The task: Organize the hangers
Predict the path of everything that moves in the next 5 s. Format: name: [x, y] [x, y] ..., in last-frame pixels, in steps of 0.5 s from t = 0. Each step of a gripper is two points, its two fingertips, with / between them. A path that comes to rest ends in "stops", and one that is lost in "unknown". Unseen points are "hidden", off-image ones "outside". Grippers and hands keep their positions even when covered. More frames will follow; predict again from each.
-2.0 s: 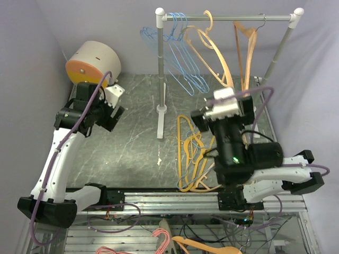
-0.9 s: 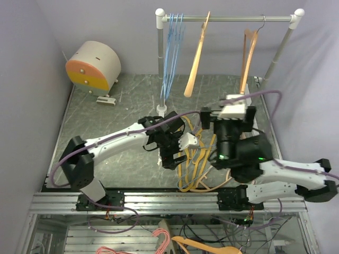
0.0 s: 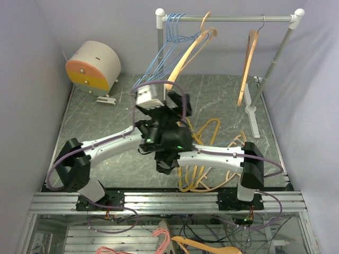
blue wire hanger: [201, 157] [201, 157] [201, 157] [201, 157] [201, 157] [201, 157] [200, 158] [198, 158] [180, 161] [167, 160] [165, 151]
left gripper: [166, 175]/[174, 157] [160, 180]/[166, 161] [188, 167]/[197, 151] [196, 162]/[201, 151] [197, 158]/[201, 150] [196, 156]/[199, 151] [196, 153]/[198, 150] [190, 149]/[192, 148] [170, 148]/[173, 147] [161, 148]/[163, 146] [163, 142]/[164, 140]
right gripper: [142, 107]/[172, 93] [164, 45]/[188, 44] [200, 63]/[227, 55] [211, 66]/[240, 60] [211, 70]/[240, 64] [216, 73]/[244, 67] [231, 80]/[259, 75] [257, 83]/[284, 80] [264, 85]/[292, 85] [230, 105]/[256, 97] [193, 130]/[213, 114]

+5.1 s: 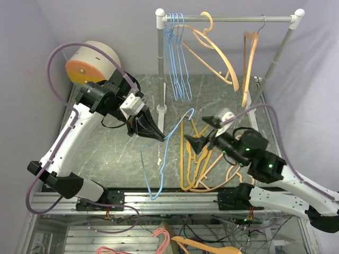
blue wire hanger: [164, 149] [168, 147] [173, 149] [175, 149] [176, 145] [171, 139] [157, 142] [151, 141] [167, 132] [185, 117] [199, 91]
left gripper: [163, 140]/[165, 138] [169, 138]/[170, 136] [176, 140]/[177, 138] [177, 141]/[179, 139] [179, 141]/[181, 138] [175, 143]/[186, 131] [164, 125]/[183, 107] [145, 83]/[143, 71] [122, 68]/[99, 59] [106, 81]/[86, 74] [95, 91]/[77, 87]
right gripper: [185, 136]/[203, 118] [170, 151]/[182, 130] [163, 156]/[173, 130] [159, 157]/[164, 133] [157, 156]/[154, 148] [162, 160]/[161, 158] [166, 171]/[167, 169] [168, 176]/[169, 174] [178, 172]/[179, 170] [187, 159]/[188, 156] [194, 132]/[196, 130]

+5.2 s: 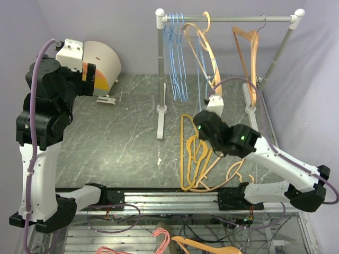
blue wire hanger: [204, 82] [190, 49] [182, 51] [181, 53] [187, 59] [182, 57] [176, 55] [177, 55] [180, 57] [182, 59] [184, 60]
beige plastic hanger: [229, 167] [229, 167] [229, 167] [229, 167] [229, 167] [229, 167] [229, 167] [229, 167] [226, 167] [221, 166] [216, 164]
left gripper: [91, 95]/[74, 91] [88, 98]/[72, 94] [89, 99]/[73, 95] [96, 105]/[80, 99] [108, 128]/[111, 111] [135, 154]/[144, 134] [176, 164]/[183, 145] [207, 169]/[211, 151] [215, 170]/[217, 154] [216, 165]/[218, 155] [217, 159]/[218, 156]
right gripper: [197, 123]/[199, 121] [194, 96]/[197, 94] [188, 85]/[190, 83] [185, 82]/[187, 80] [189, 80]/[204, 76] [212, 75]/[231, 68] [241, 78]/[258, 63] [260, 84]/[281, 63] [265, 87]/[290, 66] [265, 91]/[289, 70] [265, 95]/[288, 73]

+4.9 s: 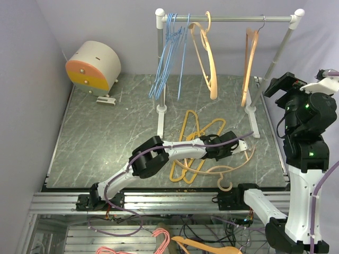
blue wire hanger: [184, 60] [187, 61] [186, 61] [189, 61] stops
beige plastic hanger: [216, 165] [213, 163] [197, 162] [169, 137] [145, 92] [126, 59] [115, 53] [112, 53] [110, 50] [131, 79] [171, 123]
left gripper: [217, 159]/[218, 156] [213, 156]/[214, 153] [193, 152]/[194, 150] [154, 128]/[156, 126] [134, 86]/[135, 84] [119, 52]/[119, 50] [107, 44]/[108, 41] [103, 46]/[104, 44] [102, 51]/[105, 46] [98, 69]/[102, 59] [93, 88]/[97, 77]
right gripper: [265, 94]/[288, 73] [272, 96]/[298, 76] [282, 94]/[296, 73] [272, 88]/[280, 67] [222, 67]/[236, 52] [172, 71]/[190, 58] [137, 115]/[153, 98] [114, 104]/[134, 88] [115, 97]/[128, 89] [148, 114]/[153, 111] [186, 142]/[192, 139]

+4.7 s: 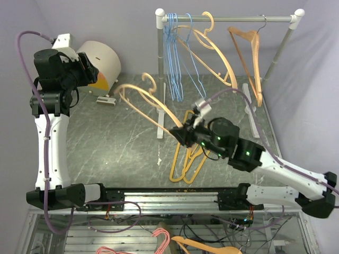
blue wire hanger: [191, 60] [190, 61] [191, 61] [191, 60] [191, 60] [186, 60] [176, 59] [174, 59] [175, 59] stops
beige plastic hanger: [153, 108] [188, 137] [202, 131] [216, 123] [232, 109] [225, 90] [200, 70] [197, 58] [195, 53] [191, 53] [190, 54]
left gripper: [95, 82]/[99, 70] [92, 94]/[96, 84] [90, 96]/[95, 86] [89, 98]/[94, 88] [88, 98]/[93, 89] [87, 99]/[93, 90] [87, 101]/[92, 91] [87, 102]/[92, 93] [88, 103]/[94, 94] [104, 119]/[112, 106] [128, 146]/[141, 127]
right gripper: [172, 131]/[177, 129] [200, 153]/[207, 148] [212, 148]/[218, 144] [223, 143]/[229, 138] [237, 128]/[244, 124] [230, 110]/[236, 107] [204, 93]/[210, 90] [202, 80]/[208, 77] [198, 74]/[204, 71] [196, 71]/[206, 67] [198, 70]/[216, 62]

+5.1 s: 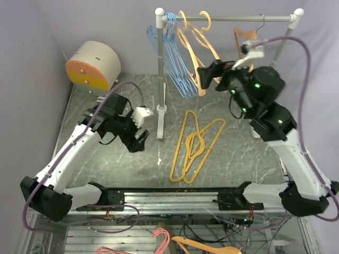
blue wire hanger: [177, 59] [176, 59] [177, 59] [176, 59] [174, 60] [172, 61] [172, 61] [171, 61] stops
beige plastic hanger: [190, 54] [189, 55] [190, 55] [190, 55] [188, 56] [185, 56] [181, 57] [178, 57] stops
yellow hanger: [189, 147] [189, 147] [189, 147] [189, 147] [189, 147] [189, 147] [189, 146] [187, 141] [196, 144] [204, 153] [204, 157]
left gripper: [134, 152]/[148, 132] [166, 163]/[176, 145] [187, 164]/[197, 147] [201, 164]/[211, 149] [202, 163]/[210, 152] [201, 161]/[206, 154] [199, 159]/[202, 156] [195, 151]/[197, 149] [195, 136]/[197, 134] [194, 136]/[199, 129] [192, 141]/[200, 129]
right gripper: [198, 69]/[218, 61] [243, 69]/[270, 67] [245, 93]/[269, 82] [246, 110]/[266, 92] [243, 113]/[263, 95] [236, 116]/[255, 102] [225, 118]/[243, 112] [231, 118]/[251, 116] [222, 132]/[245, 129] [215, 138]/[239, 132] [218, 134]/[243, 130]

